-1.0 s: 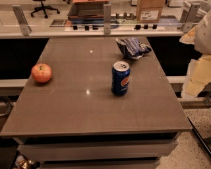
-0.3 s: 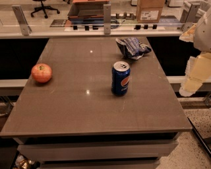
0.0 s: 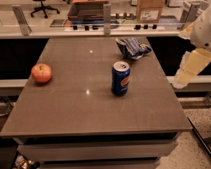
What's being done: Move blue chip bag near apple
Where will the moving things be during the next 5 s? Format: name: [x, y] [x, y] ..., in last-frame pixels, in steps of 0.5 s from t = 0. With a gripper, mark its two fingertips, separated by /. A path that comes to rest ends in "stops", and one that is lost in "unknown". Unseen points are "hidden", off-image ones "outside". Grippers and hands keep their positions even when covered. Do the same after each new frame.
robot gripper: [177, 86]/[179, 35] [161, 72]/[172, 29] [151, 63]/[167, 26] [144, 57]/[162, 24] [136, 56]/[155, 28] [132, 57]/[150, 32] [126, 58]/[143, 36] [125, 59]/[141, 38] [124, 58]/[139, 39] [125, 56]/[136, 42] [126, 55]/[134, 44]

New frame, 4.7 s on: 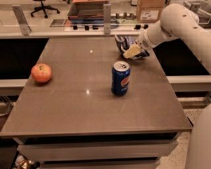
blue chip bag: [131, 48] [130, 47] [129, 46] [129, 43] [125, 37] [117, 31] [105, 31] [94, 34] [85, 40] [78, 47] [75, 49]
robot gripper: [125, 56]/[135, 44] [126, 54]/[133, 44] [127, 52]/[132, 45] [128, 48]/[131, 43] [124, 42]/[128, 36] [117, 37]/[120, 32] [105, 37]/[108, 32] [93, 40]/[97, 35] [84, 45]/[87, 40] [78, 52]/[81, 47] [75, 54]/[79, 49]

